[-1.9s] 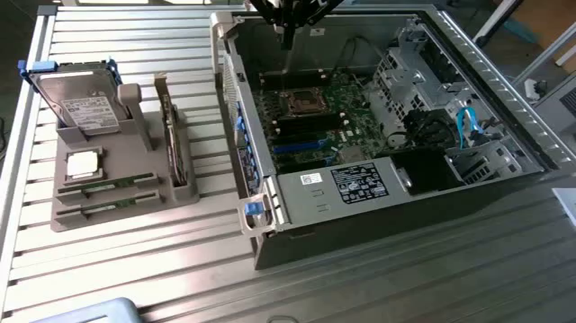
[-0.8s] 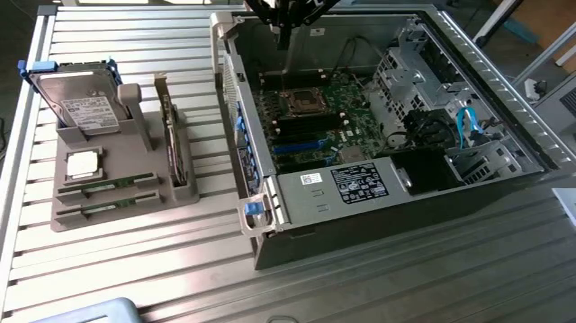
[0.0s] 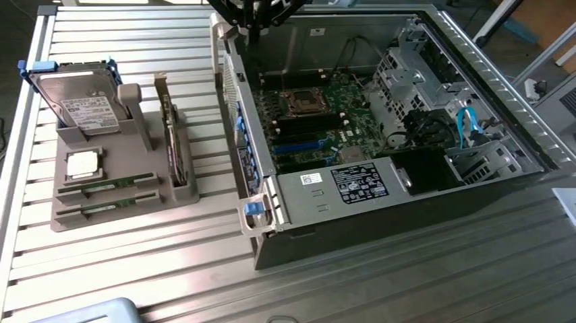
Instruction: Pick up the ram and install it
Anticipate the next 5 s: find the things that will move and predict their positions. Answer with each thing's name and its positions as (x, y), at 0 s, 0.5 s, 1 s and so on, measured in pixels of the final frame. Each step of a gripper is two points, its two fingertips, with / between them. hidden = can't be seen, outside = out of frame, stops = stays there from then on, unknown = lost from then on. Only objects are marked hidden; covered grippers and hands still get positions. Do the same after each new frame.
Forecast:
gripper: (255, 46)/(255, 46) (241, 47)/(241, 47) (228, 48)/(228, 48) (209, 49)/(208, 49) (179, 51)/(178, 51) (158, 52)/(157, 52) (139, 53)/(139, 53) (107, 55)/(107, 55) (93, 55)/(93, 55) (93, 55)/(93, 55) (92, 62)/(92, 62)

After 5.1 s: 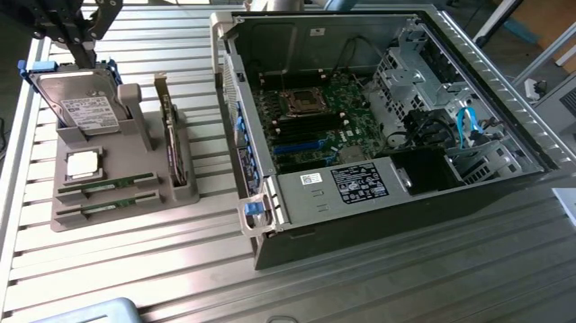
gripper: (92, 65)/(92, 65) (91, 73)/(91, 73) (91, 73)/(91, 73) (91, 73)/(91, 73) (91, 74)/(91, 74) (90, 82)/(90, 82) (89, 91)/(89, 91) (89, 99)/(89, 99) (88, 107)/(88, 107) stops

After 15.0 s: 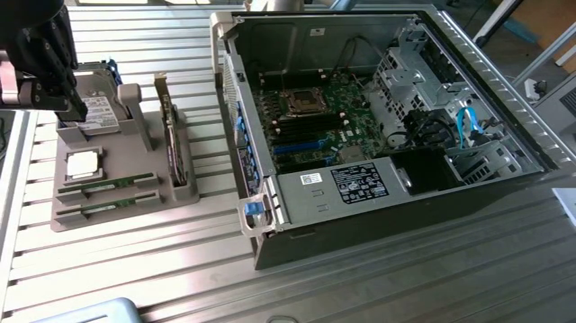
gripper: (77, 113)/(77, 113) (77, 114)/(77, 114) (77, 114)/(77, 114) (77, 115)/(77, 115) (77, 113)/(76, 118) (79, 112)/(77, 123) (84, 120)/(82, 131) (88, 128)/(86, 139) (90, 133)/(89, 144) (93, 141)/(92, 151) (95, 145)/(94, 155)

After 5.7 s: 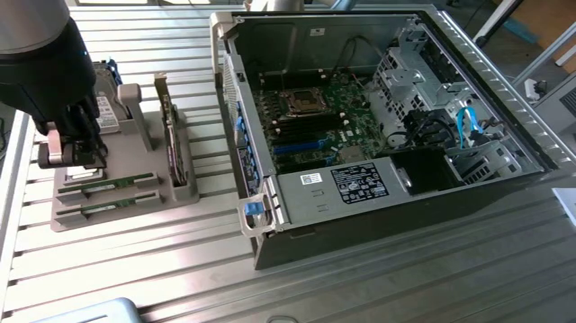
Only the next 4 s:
gripper: (98, 152)/(97, 162) (100, 156)/(99, 167) (104, 164)/(103, 174) (106, 168)/(105, 178) (110, 176)/(110, 186) (112, 180)/(112, 190) (114, 184)/(114, 194) stops

